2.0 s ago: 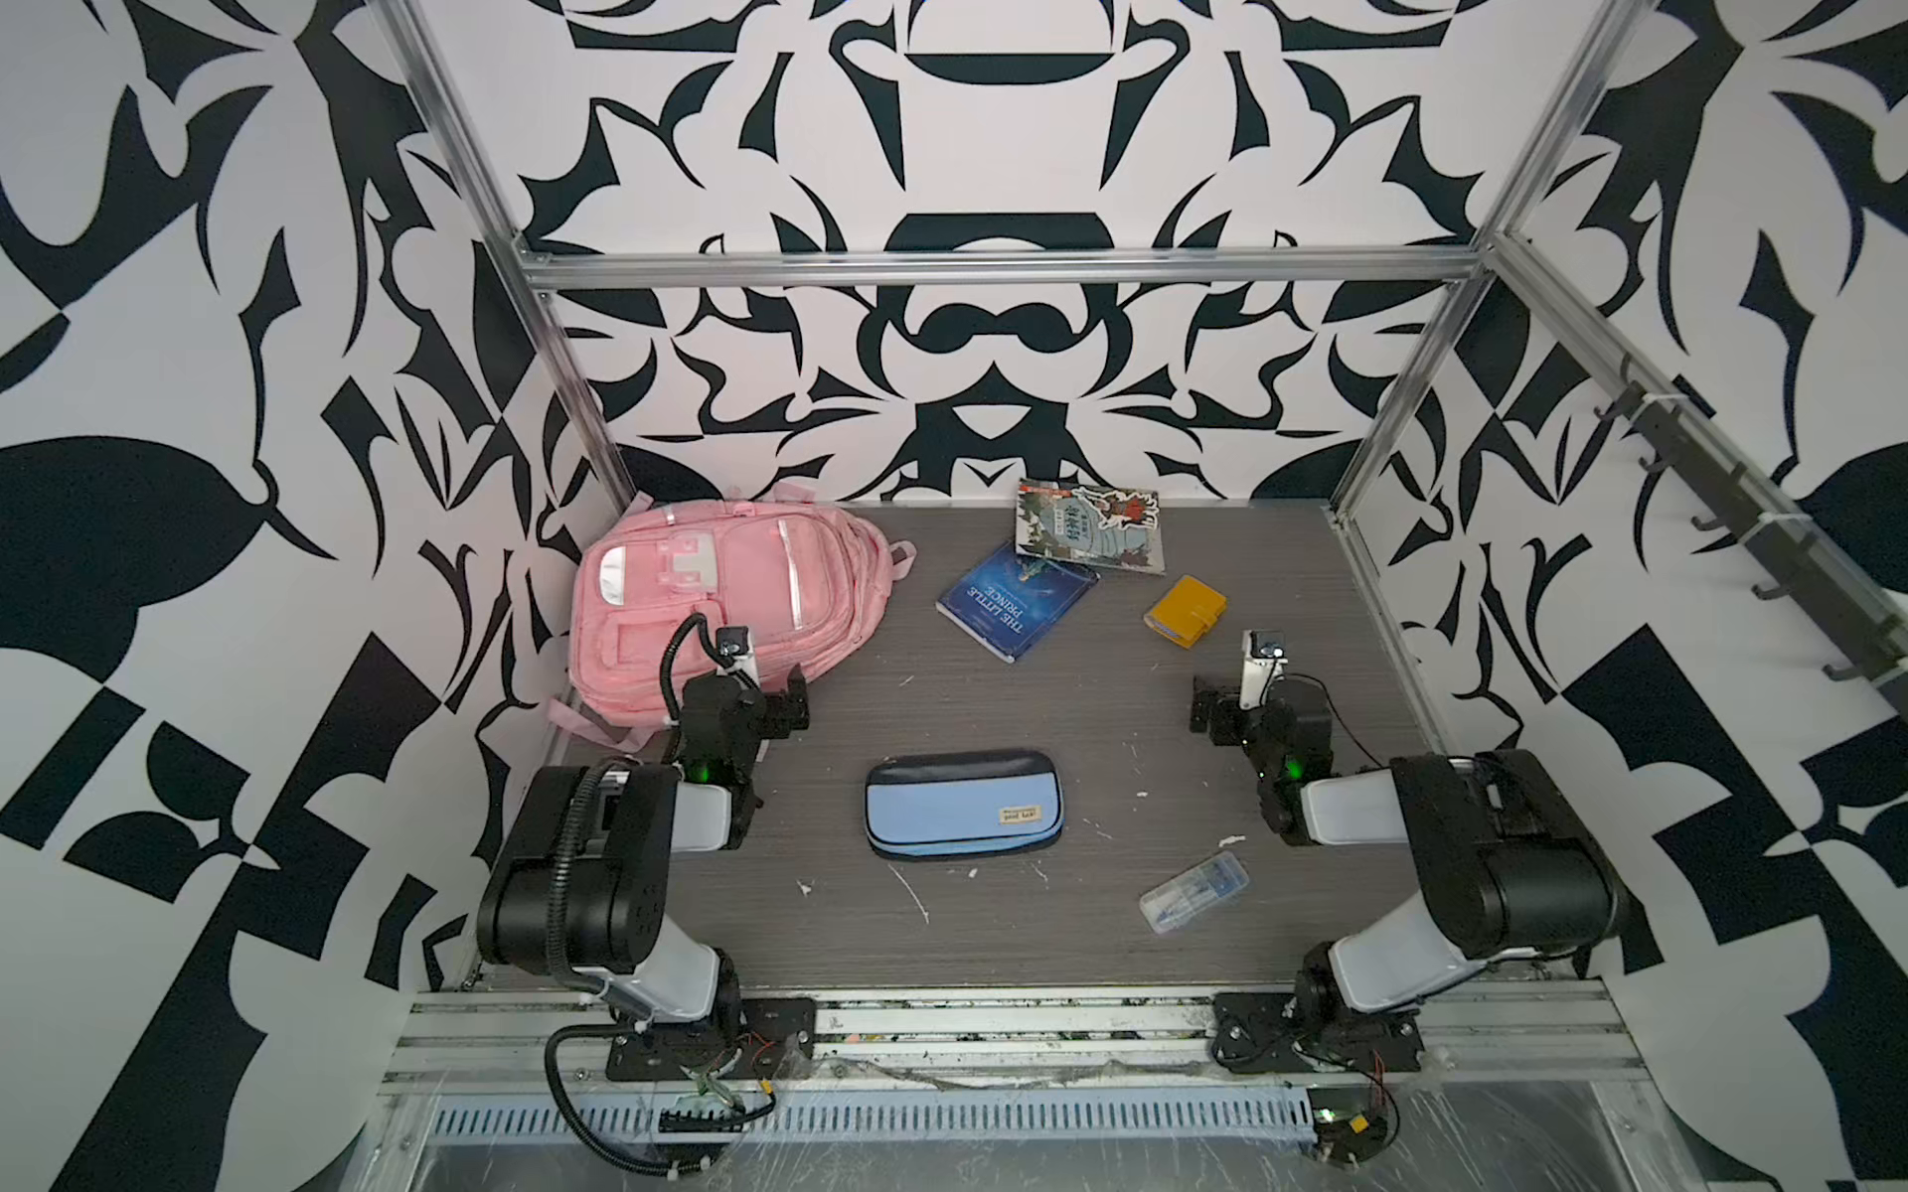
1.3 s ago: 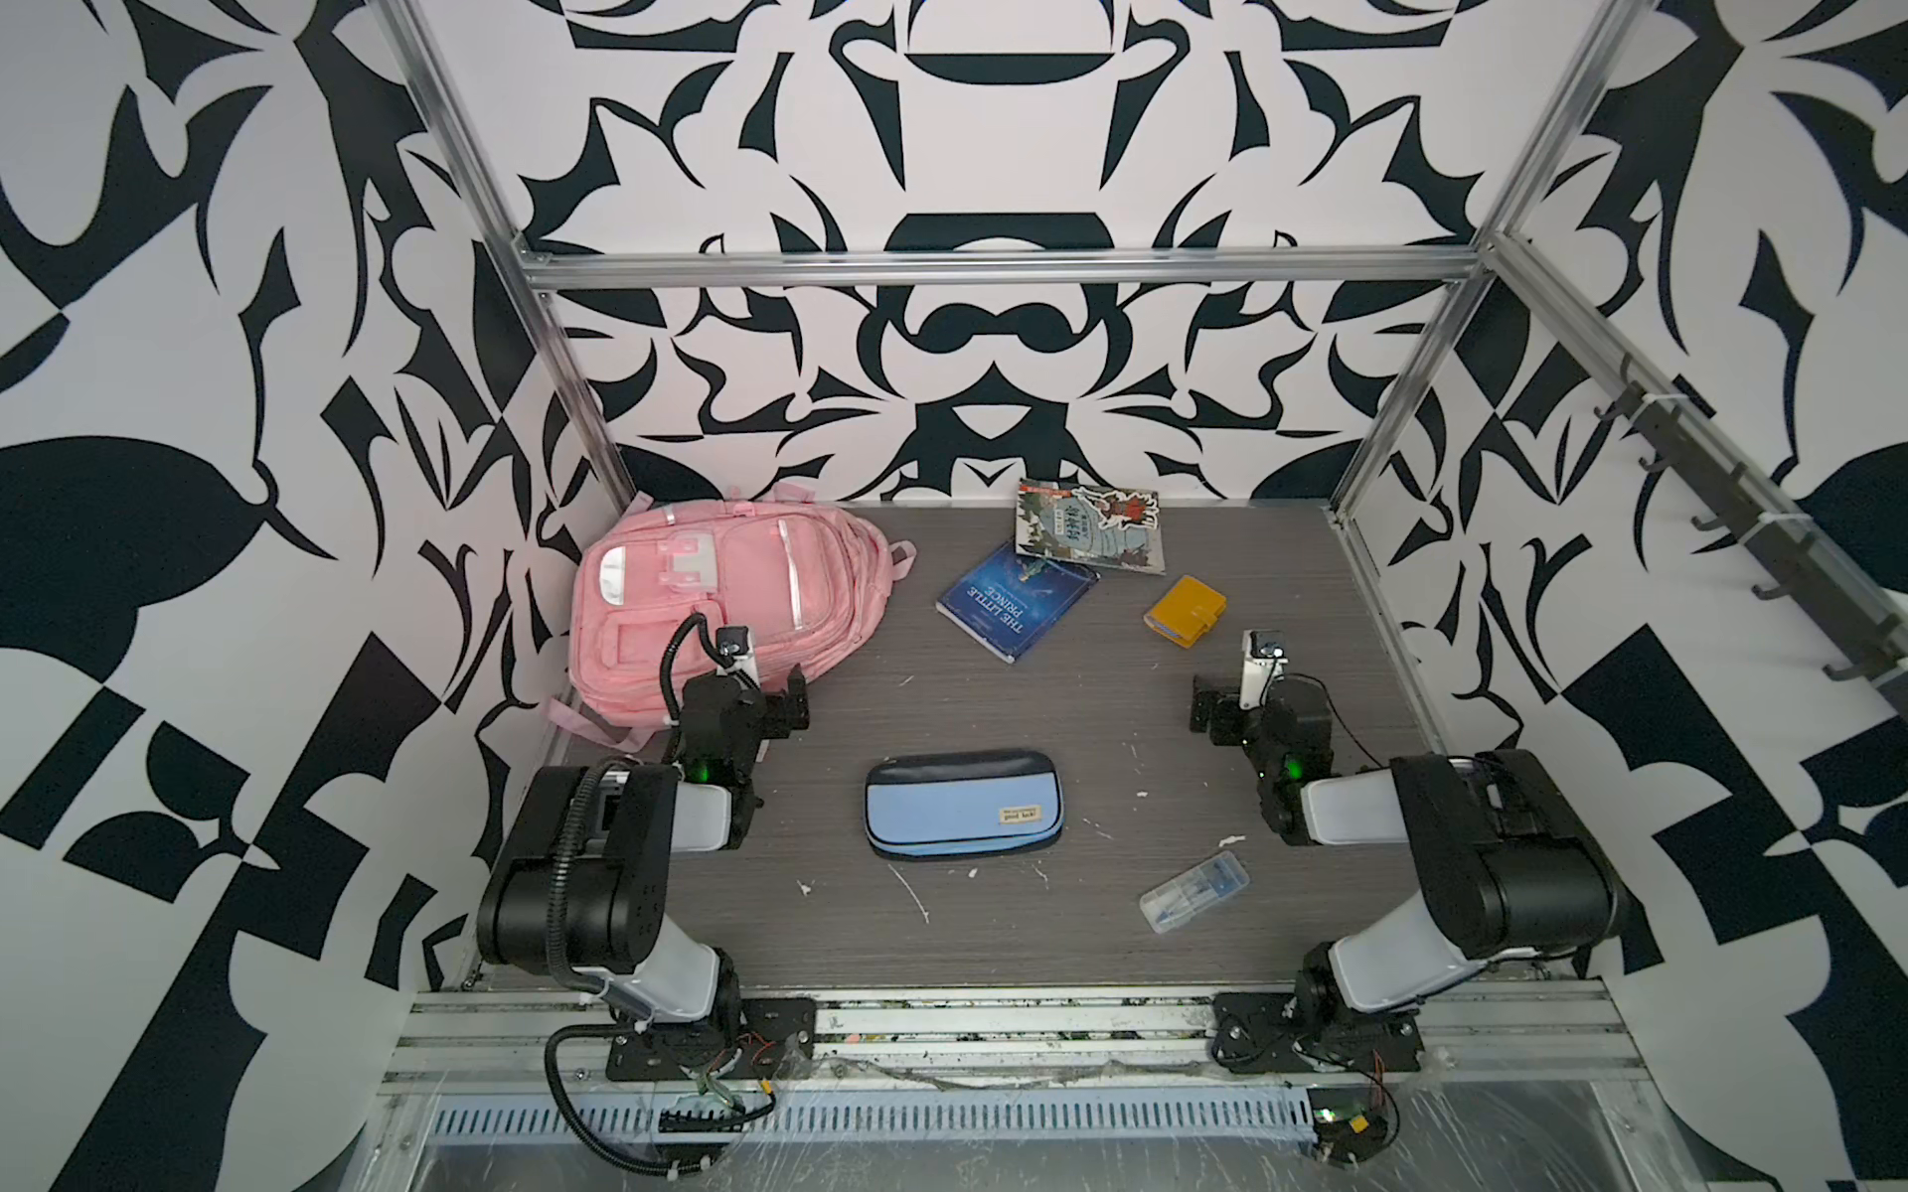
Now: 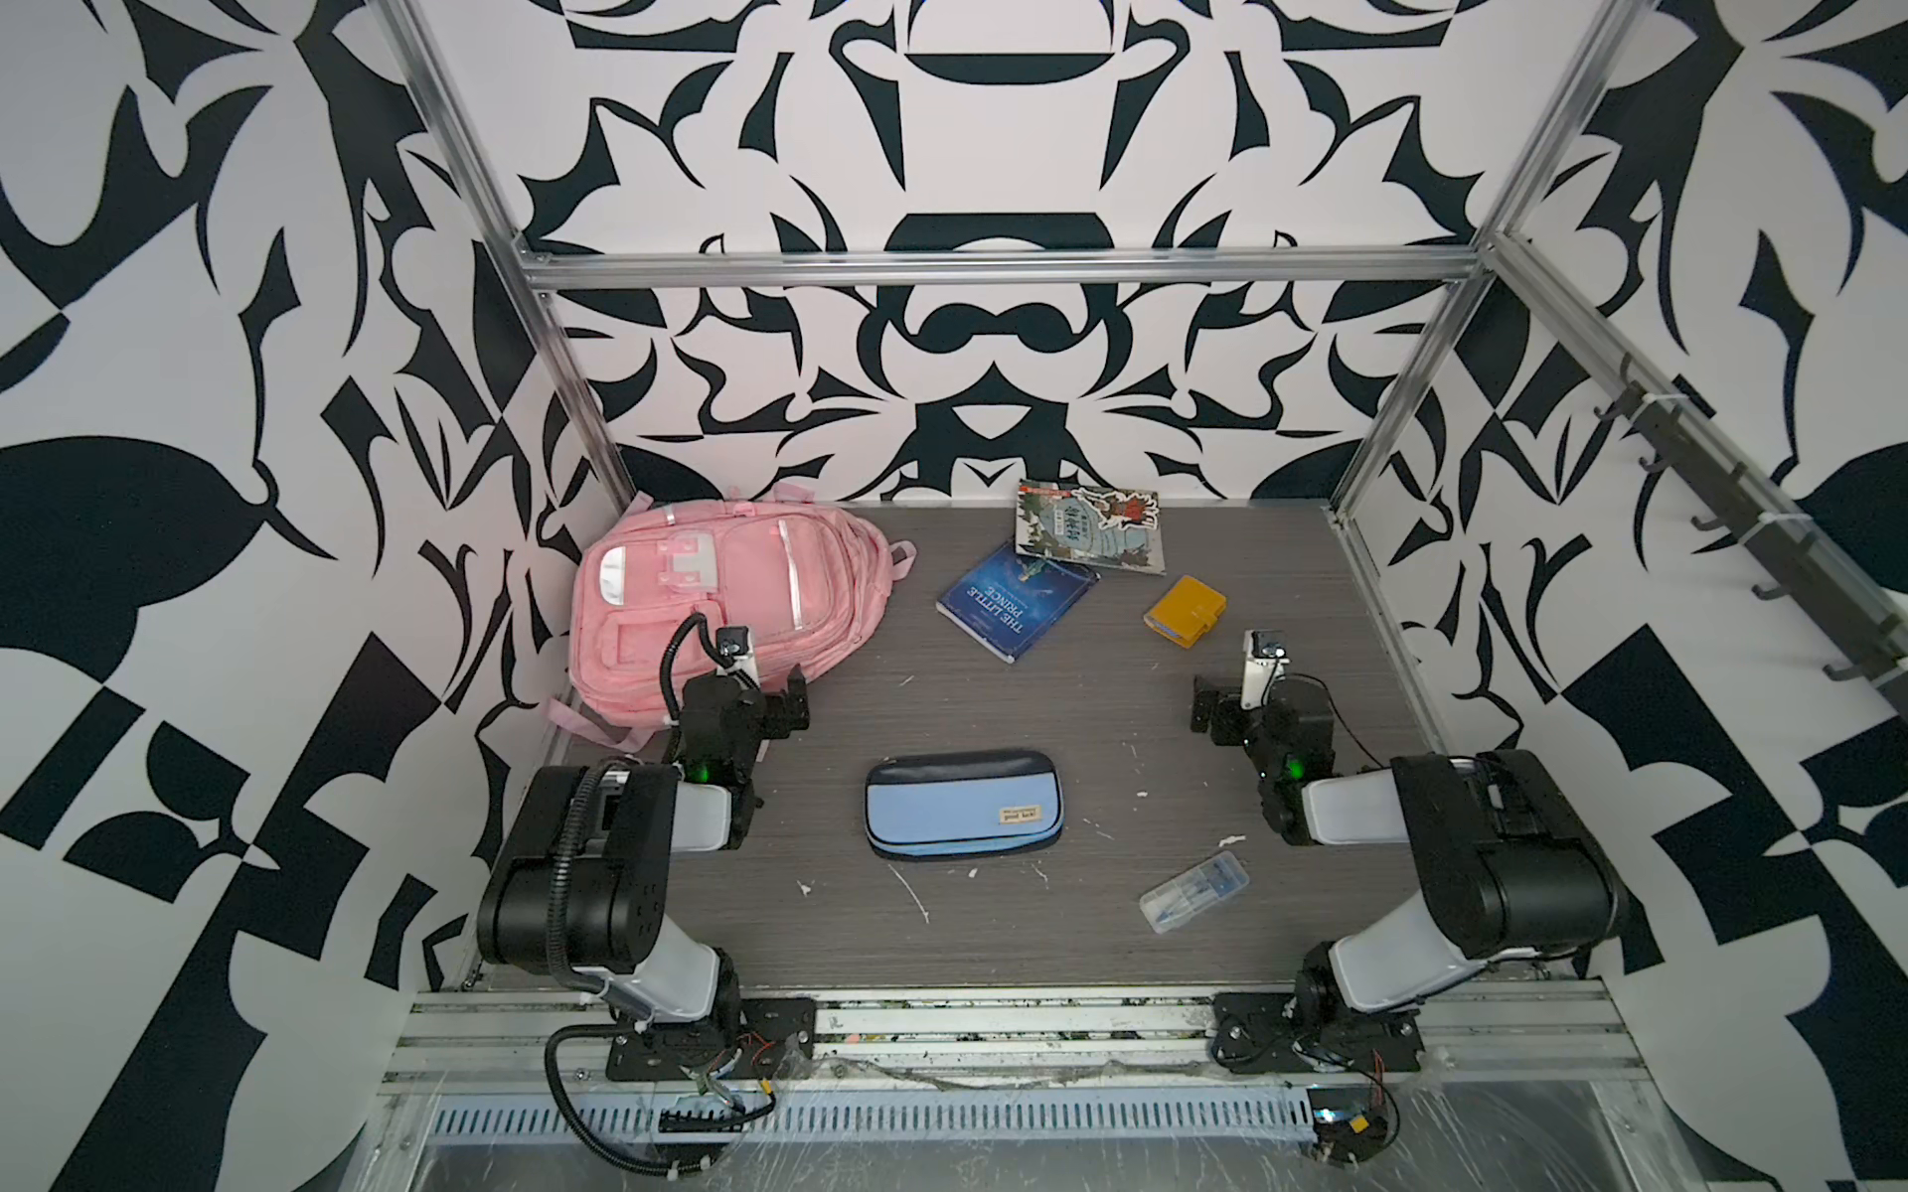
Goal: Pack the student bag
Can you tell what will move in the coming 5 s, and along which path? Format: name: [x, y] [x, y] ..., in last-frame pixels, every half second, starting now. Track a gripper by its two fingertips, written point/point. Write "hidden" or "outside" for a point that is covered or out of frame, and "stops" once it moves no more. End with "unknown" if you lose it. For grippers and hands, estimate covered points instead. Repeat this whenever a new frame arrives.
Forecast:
pink backpack: [730, 605] [730, 605] [730, 605] [730, 605] [730, 605] [730, 605] [730, 605] [730, 605] [749, 638] [793, 723] [831, 789]
light blue pencil case: [963, 805] [963, 805] [963, 805] [970, 803] [1022, 790] [1075, 780] [1128, 771] [1139, 769] [1139, 769] [1144, 771] [1158, 776]
robot's left gripper: [724, 670]/[796, 668] [719, 644]/[796, 640] [790, 652]/[860, 630] [826, 792]/[902, 772] [929, 807]/[1005, 798] [921, 713]/[992, 695] [789, 588]/[848, 562] [780, 577]/[823, 559] [822, 608]/[825, 606] [887, 732]/[891, 731] [851, 793]/[926, 769]
robot's right gripper: [1199, 680]/[1271, 680] [1222, 628]/[1301, 639] [1144, 627]/[1219, 646] [1098, 654]/[1173, 668] [1097, 620]/[1174, 630] [1128, 618]/[1207, 631] [1126, 626]/[1205, 639] [1126, 623]/[1202, 638] [1132, 617]/[1198, 630] [1073, 634]/[1138, 643] [1026, 707]/[1079, 715]

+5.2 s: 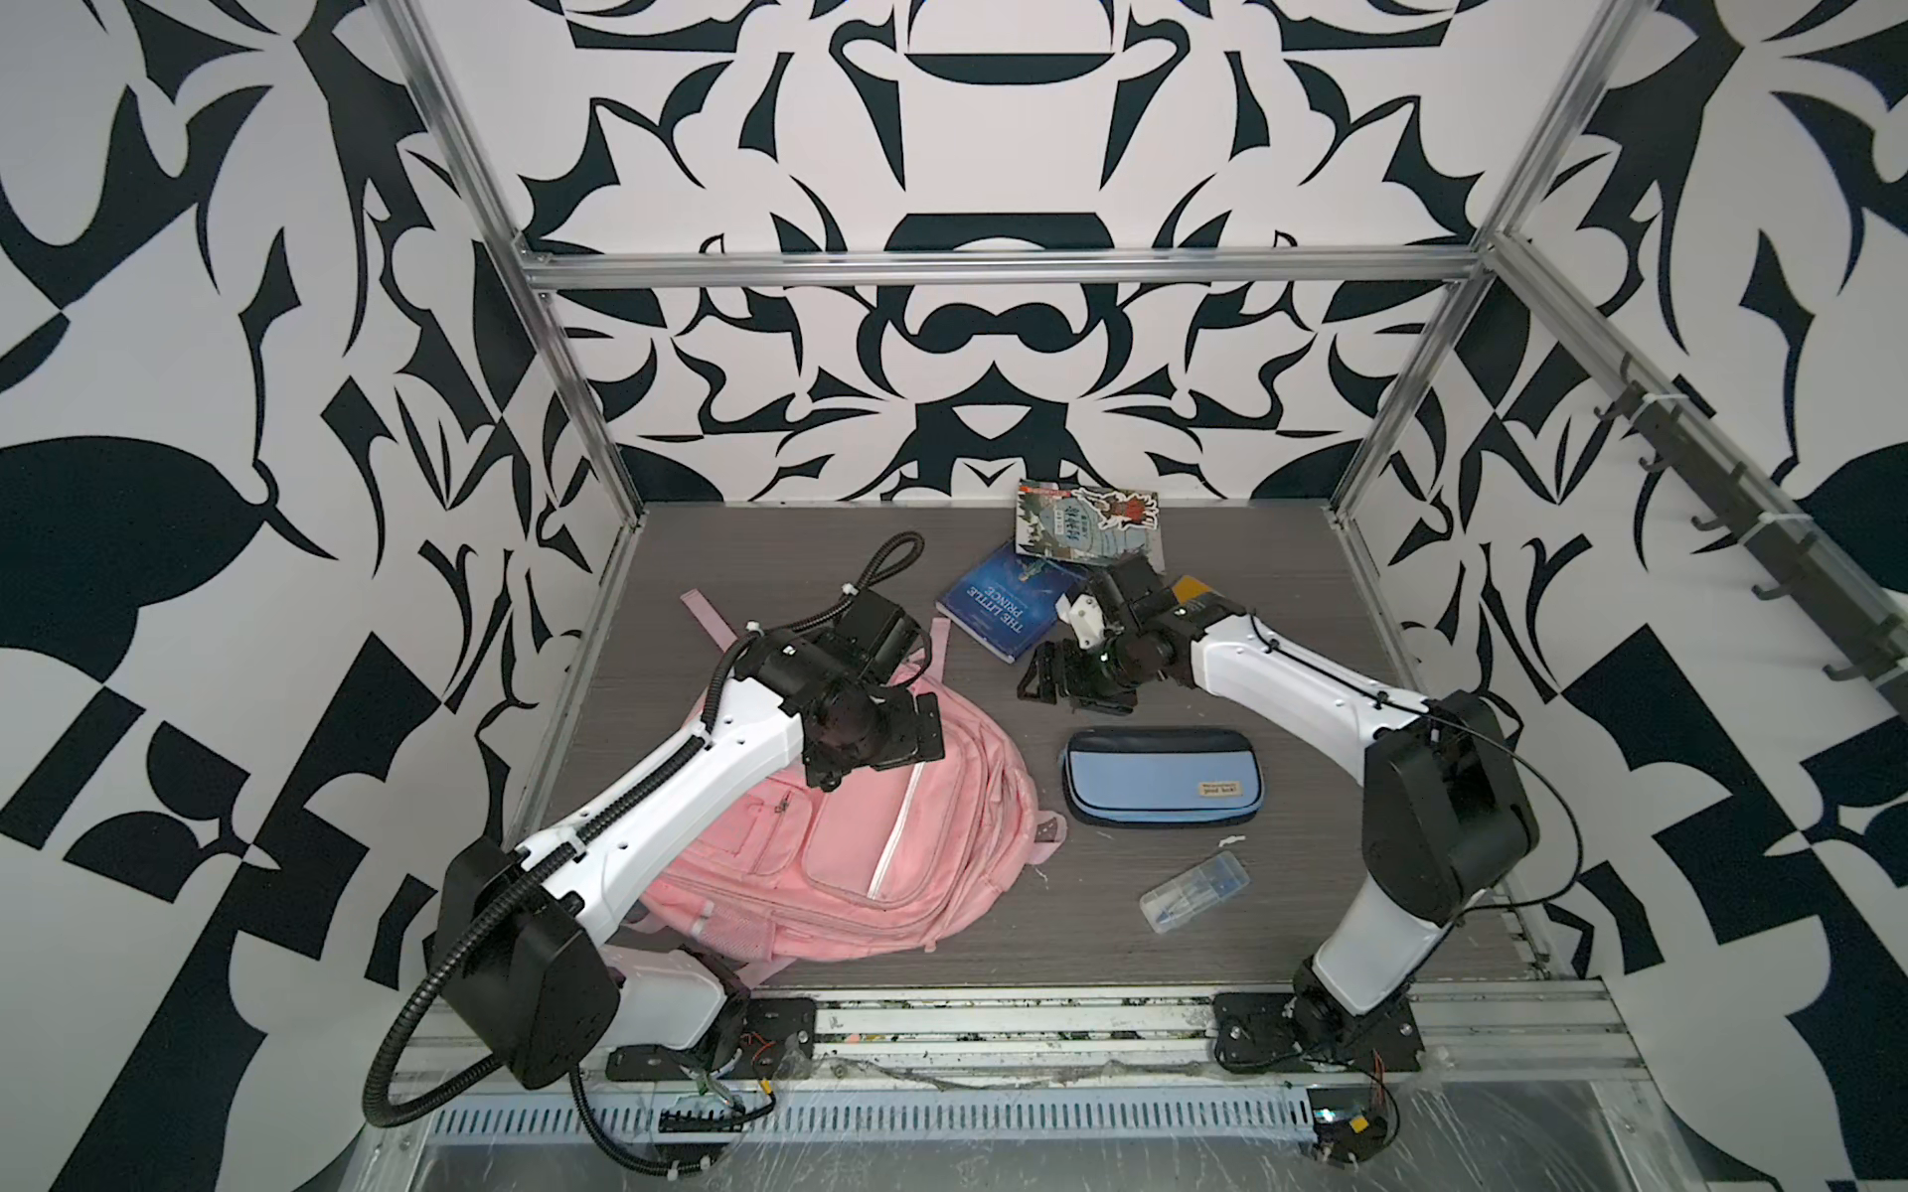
pink backpack: [844, 811] [844, 811] [844, 811] [843, 809] [842, 800] [857, 775] [872, 726] [870, 715] [868, 715] [869, 718] [886, 729]
dark blue book: [1014, 596] [1014, 596] [1014, 596] [1014, 596] [1014, 596] [1019, 595] [1047, 590] [1067, 588] stops
robot's left gripper: [853, 767]/[935, 749] [879, 783]/[963, 789] [895, 790]/[974, 792] [935, 804]/[936, 804] [908, 771]/[910, 771] [915, 756]/[916, 756] [911, 735]/[913, 735] [930, 696]/[992, 717] [927, 723]/[974, 749] [936, 741]/[940, 743] [942, 725]/[947, 728]
robot's right gripper: [1019, 694]/[1068, 702] [1012, 683]/[1061, 691] [978, 644]/[1018, 643] [950, 656]/[988, 656] [943, 693]/[969, 692] [972, 705]/[973, 704] [1011, 739]/[1017, 738] [1038, 695]/[1064, 688] [1132, 659]/[1167, 663] [1099, 660]/[1128, 652] [1036, 671]/[1053, 656]

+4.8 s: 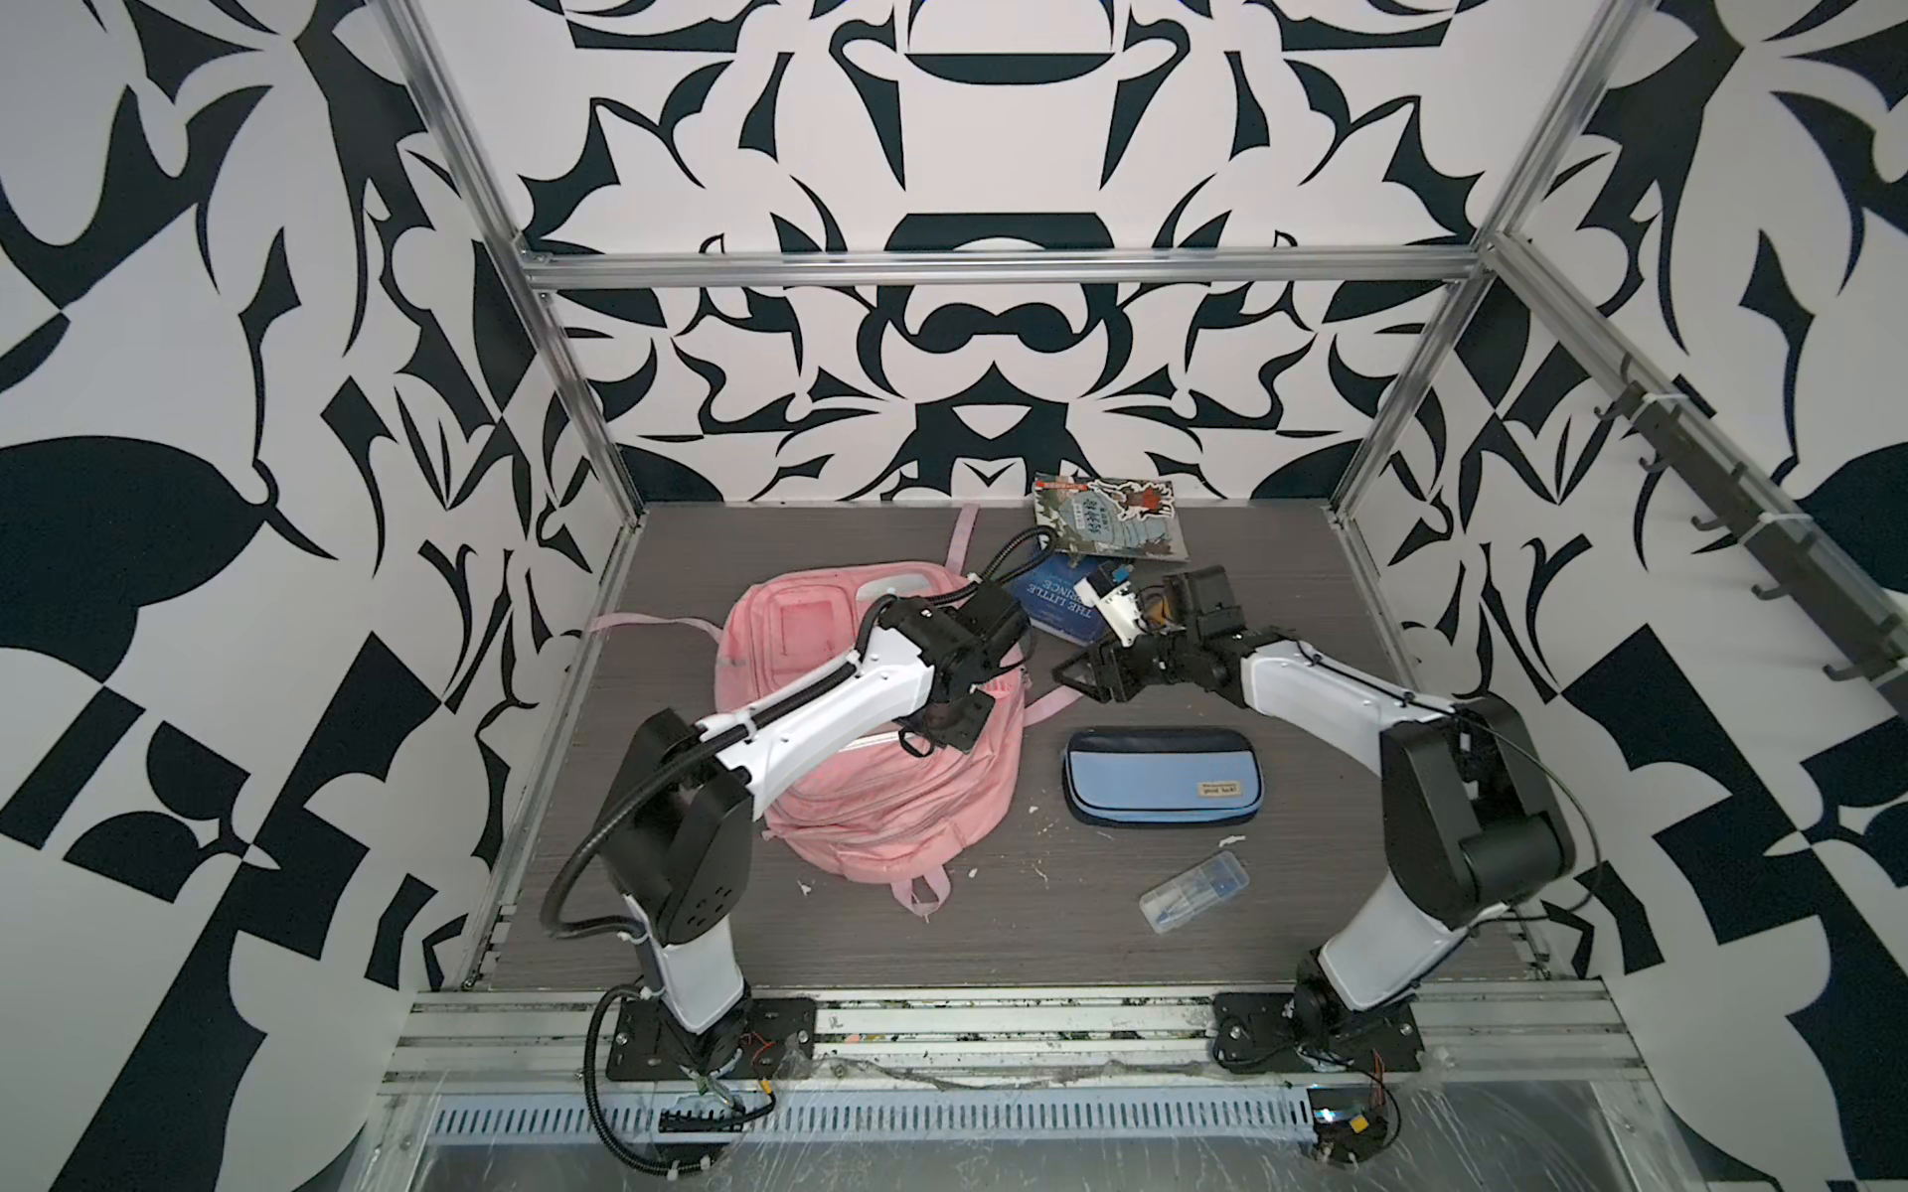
pink backpack: [877, 724] [901, 736] [905, 736] [911, 737] [914, 741] [917, 740] [921, 738] [923, 737] [921, 739] [927, 747] [933, 755]
robot's right gripper: [1053, 674]/[1073, 660] [1039, 681]/[1054, 664] [1062, 717]/[1075, 704] [1054, 738]/[1066, 726] [1044, 739]/[1057, 726] [1051, 715]/[1057, 709] [1067, 713]/[1070, 711] [1072, 738]/[1074, 735] [1059, 760]/[1067, 747] [1066, 761]/[1080, 742] [1079, 754]/[1094, 736]

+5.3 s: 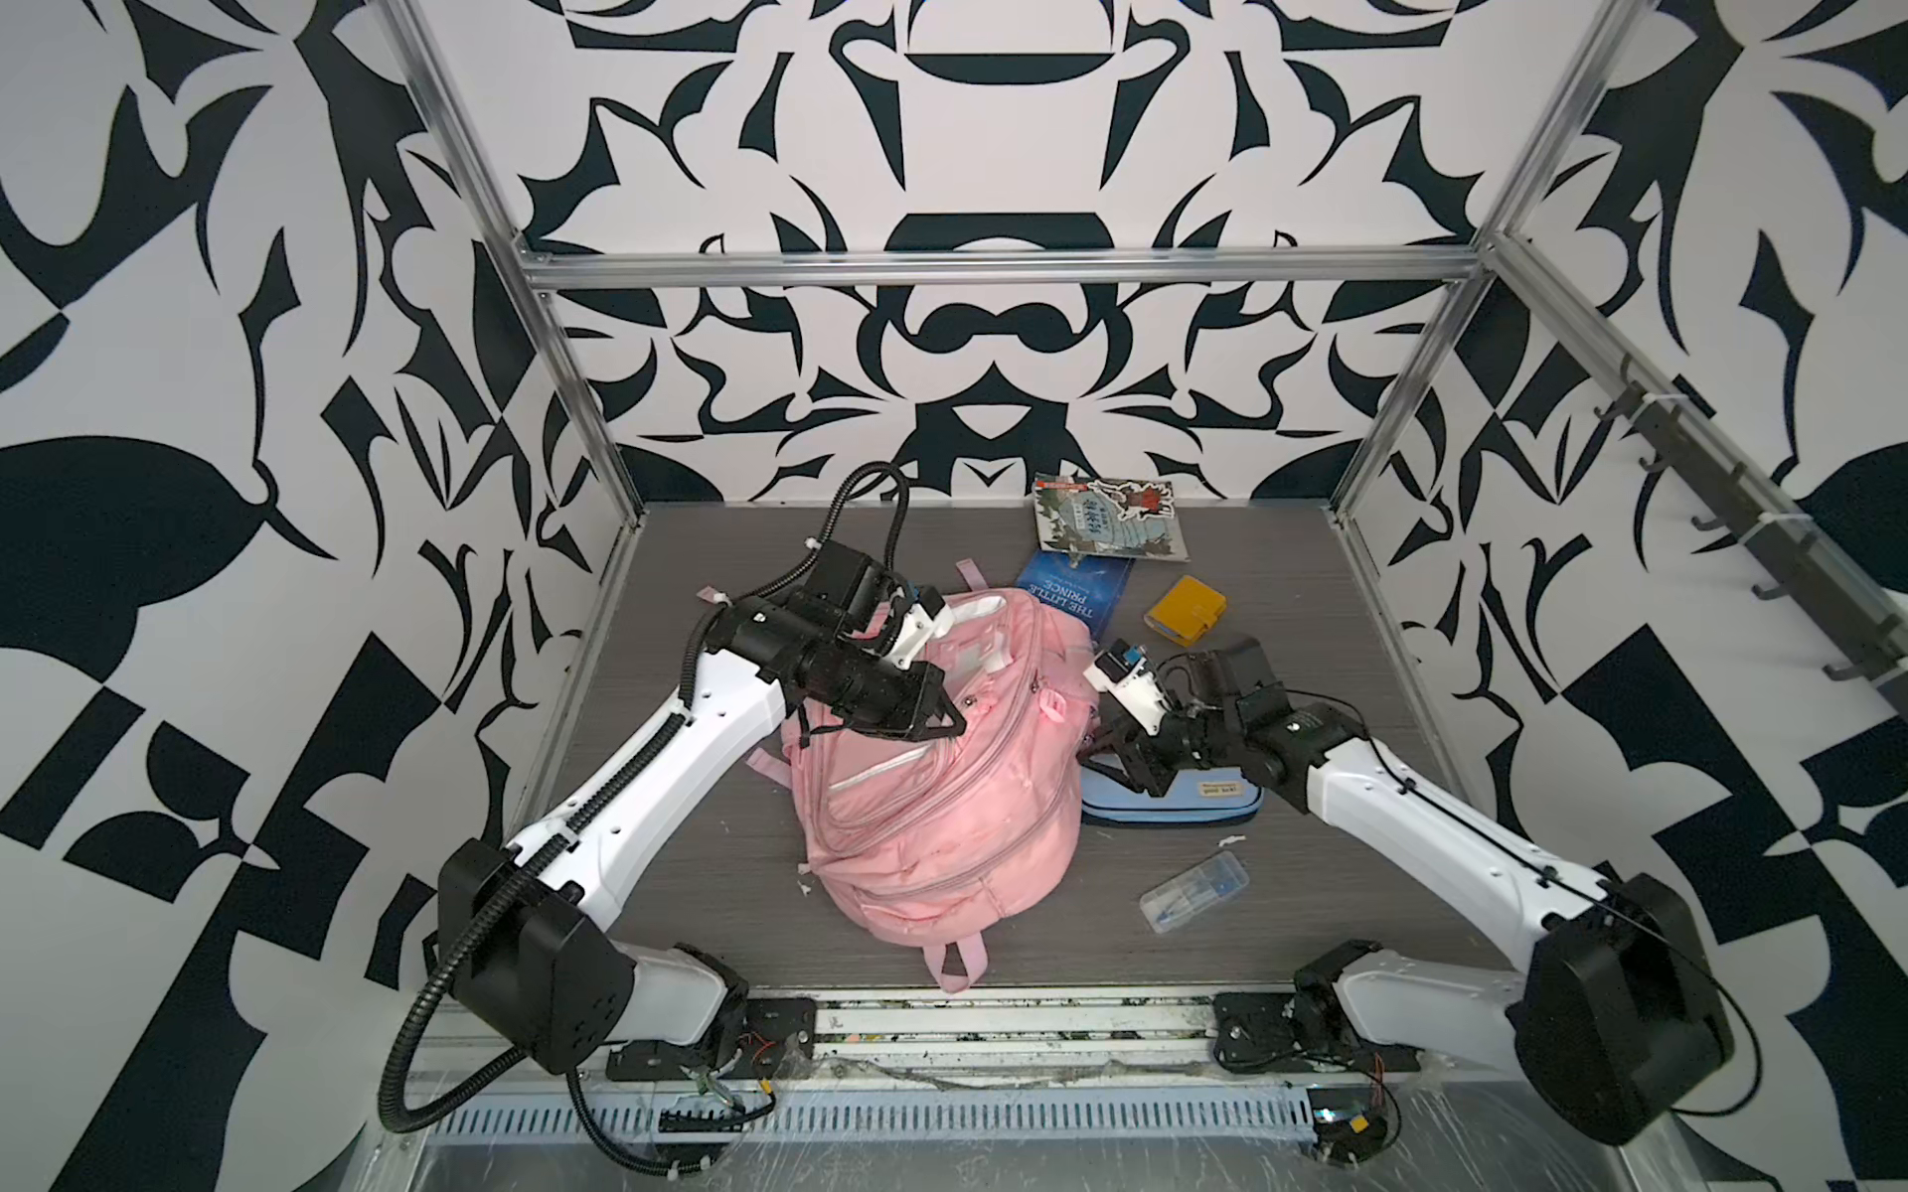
pink backpack: [936, 760] [936, 765] [936, 766] [930, 760] [921, 736] [925, 717] [926, 705] [923, 702] [919, 697] [907, 695] [888, 700]
robot's left gripper: [959, 730]/[964, 730] [962, 732]/[967, 732] [959, 733]/[964, 734] [950, 720]/[954, 720] [950, 695]/[955, 693] [938, 664]/[943, 660] [896, 688]/[954, 695] [926, 733]/[981, 762] [950, 739]/[971, 755] [938, 717]/[942, 718] [919, 706]/[923, 705]
robot's right gripper: [1078, 759]/[1094, 738] [1071, 760]/[1083, 743] [1071, 764]/[1076, 756] [1078, 756]/[1079, 754] [1031, 806]/[1032, 803] [1002, 794]/[1003, 792] [1079, 742]/[1081, 740] [1073, 732]/[1074, 731] [1076, 723]/[1078, 722] [1073, 723]/[1075, 721] [1007, 773]/[1008, 770]

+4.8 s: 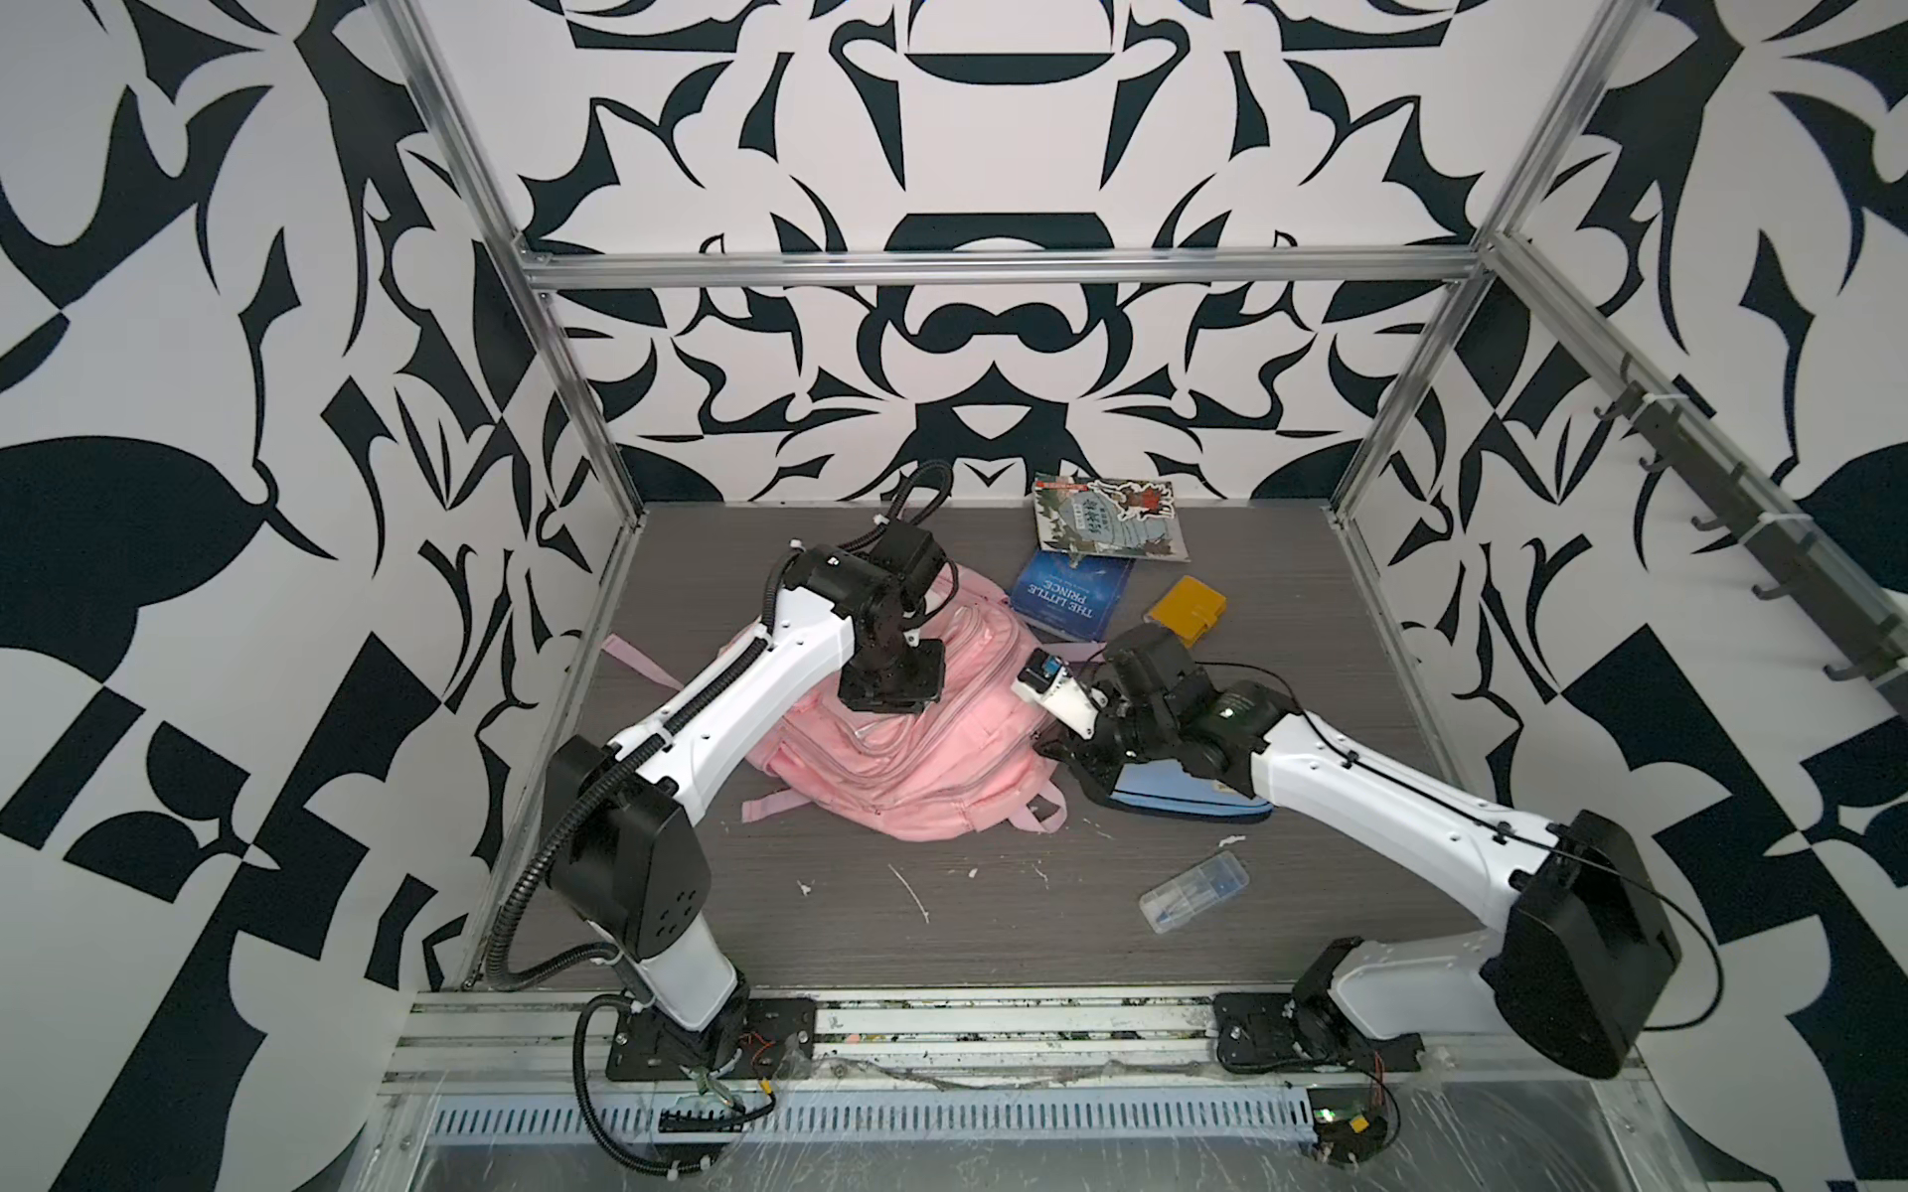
pink backpack: [894, 700] [879, 700] [862, 707] [848, 752] [847, 764] [854, 745] [857, 732] [850, 741] [842, 749] stops
robot's left gripper: [914, 706]/[918, 706] [909, 690]/[912, 688] [905, 670]/[908, 668] [885, 713]/[949, 700] [893, 760]/[948, 790] [935, 752]/[938, 755] [914, 725]/[920, 726] [918, 715]/[924, 714] [923, 684]/[928, 682] [913, 676]/[918, 675] [929, 681]/[935, 683]
robot's right gripper: [1036, 749]/[1037, 746] [977, 784]/[978, 781] [984, 734]/[986, 732] [1010, 711]/[1012, 709] [1011, 700]/[1012, 698] [1017, 689]/[1019, 687] [1038, 708]/[1039, 706] [1013, 760]/[1013, 757] [946, 790]/[948, 788] [957, 769]/[970, 752] [1079, 650]/[1122, 647]

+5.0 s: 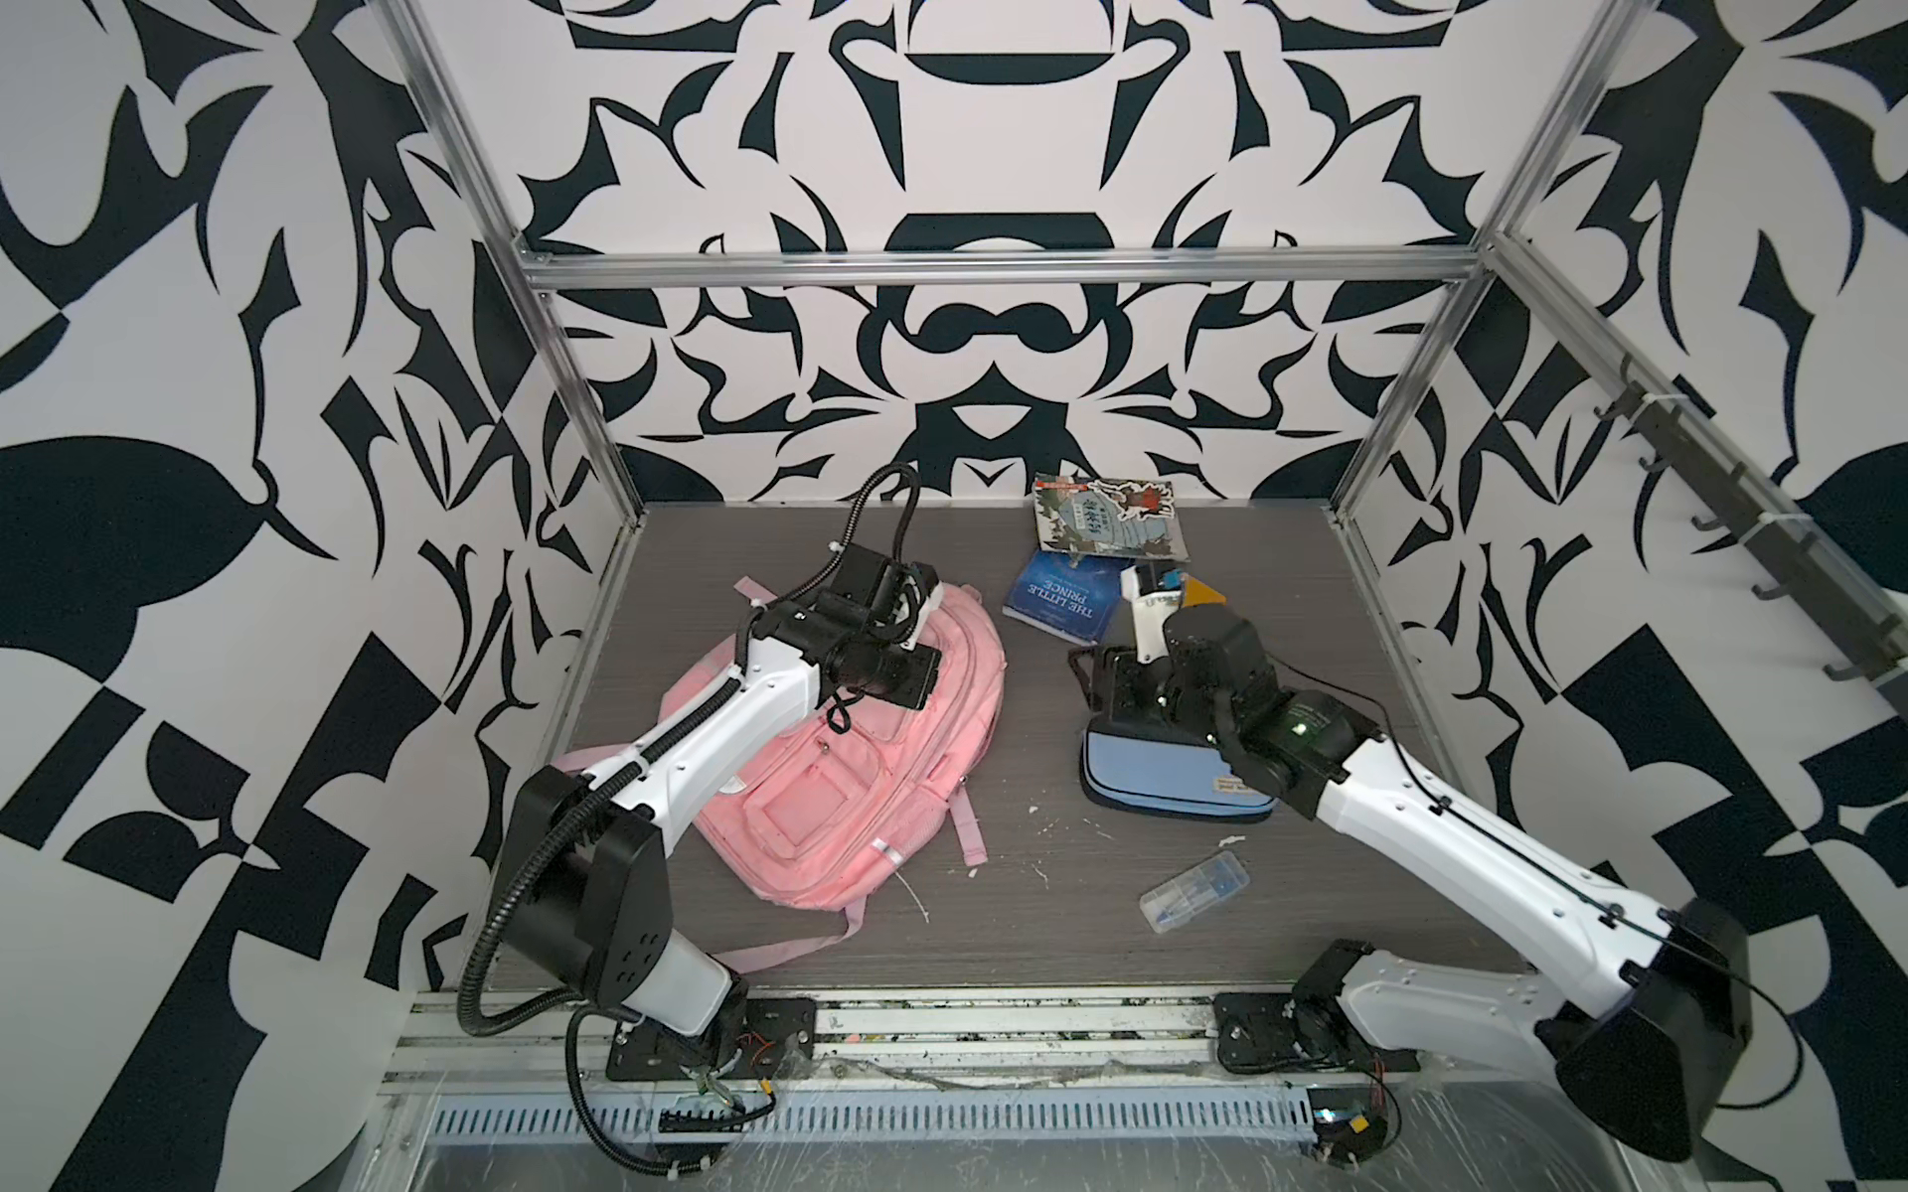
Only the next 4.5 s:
small yellow wallet: [1187, 611] [1187, 611] [1187, 611] [1187, 611] [1187, 611] [1187, 611] [1187, 617] [1188, 638] [1181, 656] [1181, 656]
robot's left gripper: [929, 679]/[934, 681] [916, 722]/[923, 725] [892, 648]/[968, 668] [995, 600]/[1060, 597] [1004, 555]/[1042, 521] [1023, 562]/[1055, 526] [1033, 576]/[1064, 539] [1050, 590]/[1077, 556] stops
robot's right gripper: [1069, 656]/[1111, 652] [1159, 585]/[1208, 600] [1159, 576]/[1209, 594] [1141, 541]/[1186, 564] [1140, 537]/[1176, 564] [1154, 548]/[1179, 565] [1173, 565]/[1181, 571] [1193, 604]/[1201, 609] [1190, 613]/[1216, 628] [1180, 550]/[1212, 571]

